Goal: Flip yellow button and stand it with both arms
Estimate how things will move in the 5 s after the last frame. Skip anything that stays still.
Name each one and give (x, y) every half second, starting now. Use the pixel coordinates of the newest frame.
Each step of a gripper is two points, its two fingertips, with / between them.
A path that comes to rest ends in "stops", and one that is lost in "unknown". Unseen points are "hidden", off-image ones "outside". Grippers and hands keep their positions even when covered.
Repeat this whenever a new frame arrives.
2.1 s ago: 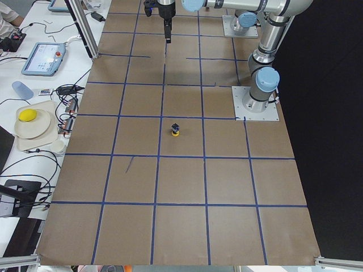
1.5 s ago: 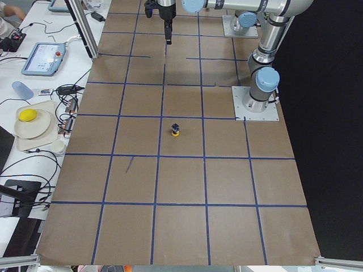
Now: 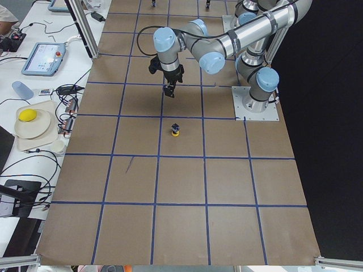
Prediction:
yellow button with black body: (175, 130) (175, 130) (175, 130) (175, 130) (175, 129) (176, 124) (176, 121) hidden hidden hidden hidden
robot's left gripper: (173, 96)/(180, 82) (172, 118)/(182, 107) (171, 127)/(182, 117) (169, 131)/(179, 122) (171, 131)/(178, 125) (173, 127)/(177, 123) (176, 108)/(179, 103) (176, 76)/(178, 71) (174, 50)/(174, 44) (173, 25)/(172, 19) (174, 11)/(174, 4)
robot's right gripper: outside outside outside outside outside outside outside outside outside outside outside/(181, 1)

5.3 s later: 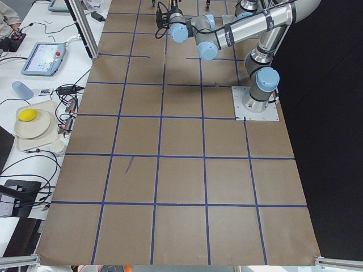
robot's left gripper: (174, 9)/(173, 2) (173, 7)/(173, 0) (173, 6)/outside (173, 6)/(173, 0) (174, 6)/outside (174, 6)/outside (174, 7)/outside (174, 12)/outside (171, 21)/(171, 3) (169, 39)/(170, 22) (170, 55)/(171, 41)
robot's right gripper: outside/(180, 1) outside/(183, 3) outside/(182, 1) outside/(182, 2) outside/(180, 4) (170, 1)/(178, 4) (170, 0)/(177, 3) outside/(176, 3) outside stops

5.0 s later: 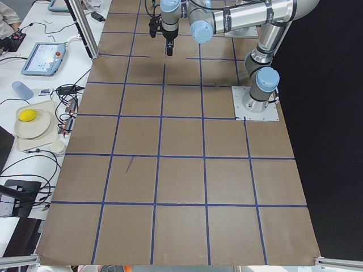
robot's left gripper: (170, 55)/(171, 41) (161, 52)/(163, 39) (158, 50)/(161, 38) (158, 51)/(160, 39) (162, 51)/(164, 39) stops
robot's right gripper: outside outside outside outside outside outside (178, 0)/outside outside (179, 1)/outside outside outside

